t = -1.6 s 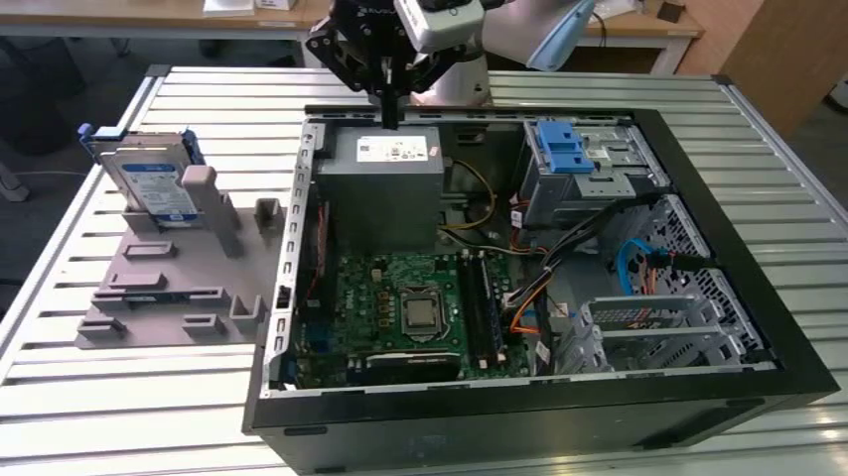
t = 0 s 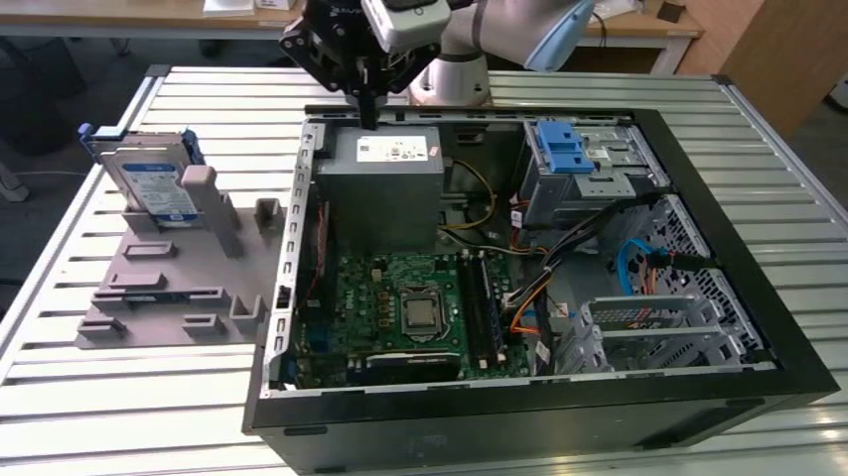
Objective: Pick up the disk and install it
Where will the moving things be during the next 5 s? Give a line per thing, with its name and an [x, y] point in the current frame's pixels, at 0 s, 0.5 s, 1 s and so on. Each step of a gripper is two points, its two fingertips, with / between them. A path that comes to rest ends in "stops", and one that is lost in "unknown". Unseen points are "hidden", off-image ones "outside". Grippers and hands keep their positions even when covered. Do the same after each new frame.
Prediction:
gripper: [375, 127]/[374, 127] [370, 127]/[369, 127] [365, 128]/[364, 128] [360, 128]/[359, 128] [354, 129]/[354, 129] [350, 129]/[349, 129] [345, 128]/[344, 128] [339, 127]/[338, 127] [331, 127]/[331, 127] [323, 126]/[323, 126] [316, 126]/[315, 126]

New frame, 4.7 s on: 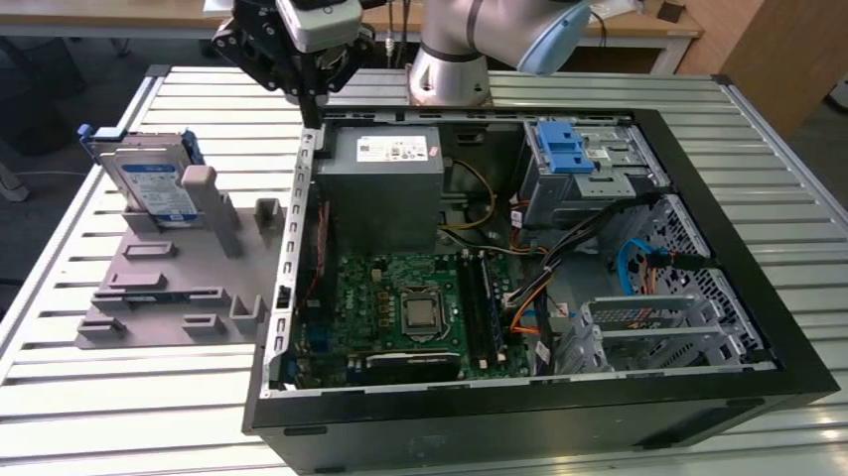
gripper: [320, 126]/[320, 126] [313, 126]/[312, 126] [307, 127]/[306, 127] [300, 127]/[299, 127] [294, 127]/[293, 127] [288, 128]/[287, 128] [281, 128]/[281, 128] [276, 128]/[275, 128] [271, 129]/[270, 129] [262, 128]/[261, 128] [251, 128]/[250, 128]

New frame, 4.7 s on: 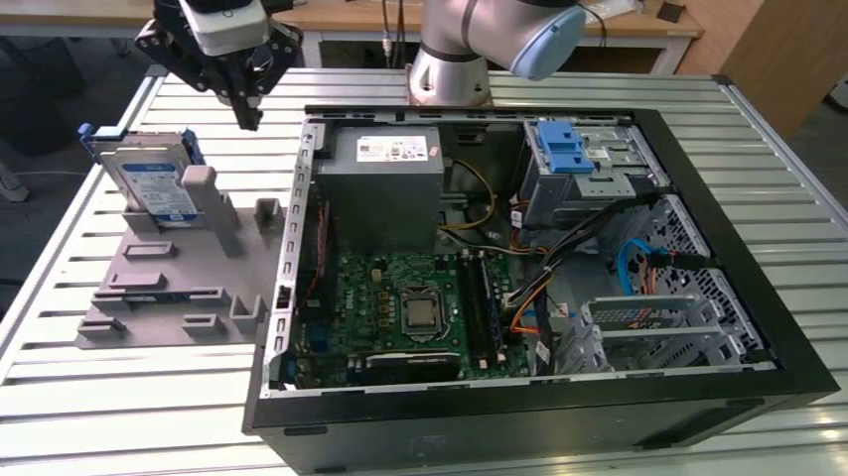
gripper: [257, 128]/[257, 128] [246, 128]/[245, 128] [234, 127]/[233, 127] [224, 127]/[223, 127] [213, 127]/[213, 127] [203, 126]/[202, 126] [193, 124]/[192, 124] [181, 122]/[180, 122] [171, 120]/[170, 120] [160, 118]/[159, 118] [149, 116]/[148, 116]

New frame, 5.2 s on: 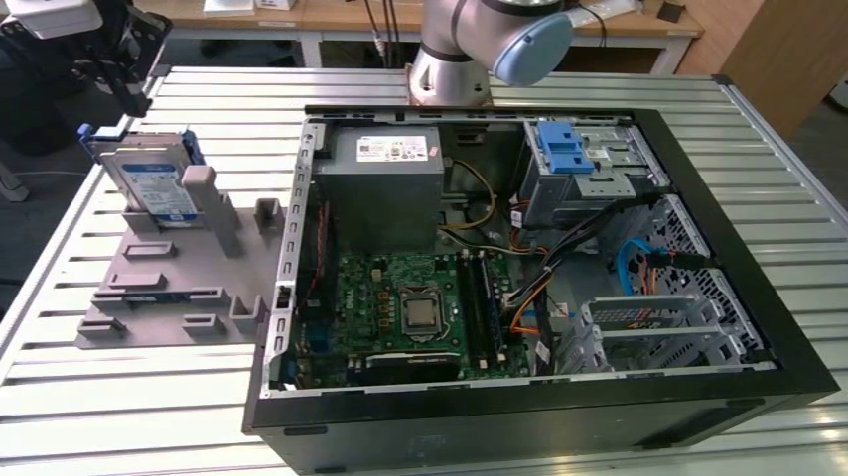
gripper: [145, 116]/[145, 116] [137, 114]/[137, 114] [129, 114]/[129, 114] [122, 114]/[121, 114] [111, 116]/[111, 116] [102, 118]/[101, 118] stops

